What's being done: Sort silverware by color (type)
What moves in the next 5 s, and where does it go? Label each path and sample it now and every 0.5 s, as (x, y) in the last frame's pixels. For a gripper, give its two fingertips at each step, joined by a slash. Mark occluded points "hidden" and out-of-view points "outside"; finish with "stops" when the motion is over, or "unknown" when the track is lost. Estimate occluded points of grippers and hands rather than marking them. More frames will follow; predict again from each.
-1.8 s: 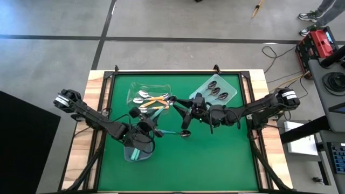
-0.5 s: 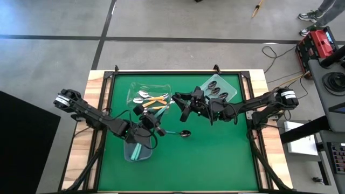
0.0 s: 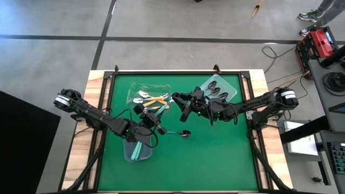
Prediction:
teal-handled spoon: (164, 107) (164, 107) (164, 107) (168, 107) (168, 108) (168, 108) (168, 109) (167, 110) (162, 113) (155, 121) (149, 129)
robot's left gripper: (162, 107)/(164, 108) (162, 107)/(164, 108) (162, 107)/(166, 111) (160, 105)/(165, 113) (168, 103)/(173, 110) (172, 102)/(176, 108) (174, 104)/(174, 105) (174, 105)/(174, 106) (168, 109)/(169, 109) (151, 121)/(151, 122) (144, 135)/(144, 135)

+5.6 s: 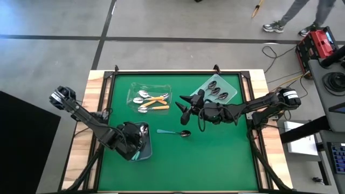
robot's left gripper: (141, 136)/(141, 136) (142, 133)/(142, 134) (141, 135)/(141, 136) (140, 137)/(141, 138) (140, 137)/(141, 138) (140, 137)/(141, 138) (139, 136)/(141, 138) (144, 127)/(145, 130) (141, 116)/(142, 119) (144, 109)/(145, 113) (142, 101)/(143, 104)
robot's right gripper: (175, 102)/(179, 97) (176, 102)/(179, 97) (176, 103)/(180, 97) (176, 103)/(180, 97) (176, 103)/(180, 97) (176, 103)/(180, 97) (176, 103)/(180, 98) (175, 113)/(177, 107) (173, 121)/(175, 116) (178, 127)/(179, 121) (174, 133)/(175, 127)

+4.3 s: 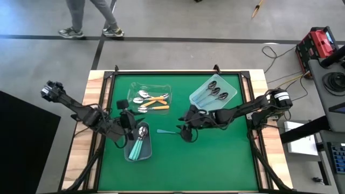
blue-handled spoon: (174, 133) (174, 133) (174, 133) (174, 133) (174, 132) (175, 130) (182, 125) (197, 109) (208, 94) stops
robot's left gripper: (144, 114)/(145, 117) (143, 102)/(144, 105) (141, 99)/(142, 101) stops
robot's right gripper: (176, 125)/(177, 119) (176, 130)/(177, 124) (174, 136)/(175, 130) (176, 135)/(176, 131) (176, 132)/(176, 132) (177, 131)/(177, 131) (184, 127)/(184, 127) (197, 111)/(197, 111) (209, 93)/(209, 93) (217, 91)/(217, 91) (214, 92)/(214, 92)

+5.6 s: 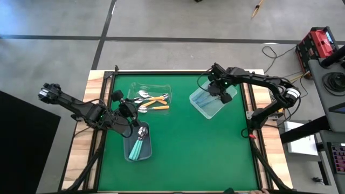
robot's right gripper: (214, 93)/(214, 93) (214, 94)/(214, 94) (214, 96)/(214, 95) (214, 96)/(214, 96) (214, 96)/(213, 95) (213, 96)/(213, 95) (208, 88)/(208, 88) (222, 91)/(222, 91) stops

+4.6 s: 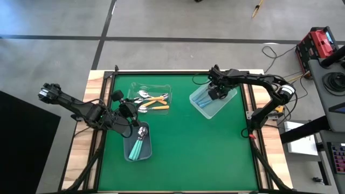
robot's right gripper: (221, 92)/(221, 92) (223, 94)/(223, 94) (222, 92)/(222, 92) (221, 94)/(221, 94) (220, 92)/(220, 92) (220, 91)/(220, 91) (216, 87)/(216, 87) (219, 88)/(219, 88) (220, 89)/(220, 89) (217, 86)/(218, 86) (215, 86)/(215, 86)

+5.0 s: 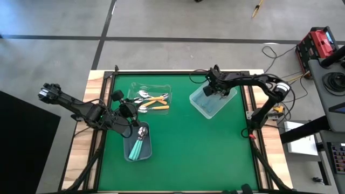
robot's left gripper: (140, 98)/(142, 101) (140, 98)/(142, 101) (140, 98)/(142, 101) (140, 98)/(142, 101) (140, 98)/(142, 101) (141, 98)/(142, 101) (141, 99)/(143, 101) (142, 99)/(144, 102) (142, 99)/(143, 101) (142, 96)/(144, 99) (149, 93)/(150, 96)
robot's right gripper: (215, 86)/(215, 86) (215, 86)/(215, 86) (211, 93)/(211, 93) (208, 94)/(209, 94) (214, 99)/(214, 99) (206, 100)/(206, 100) (202, 92)/(202, 92) (212, 88)/(212, 88) (214, 85)/(215, 85) (212, 79)/(212, 79) (207, 72)/(207, 72)

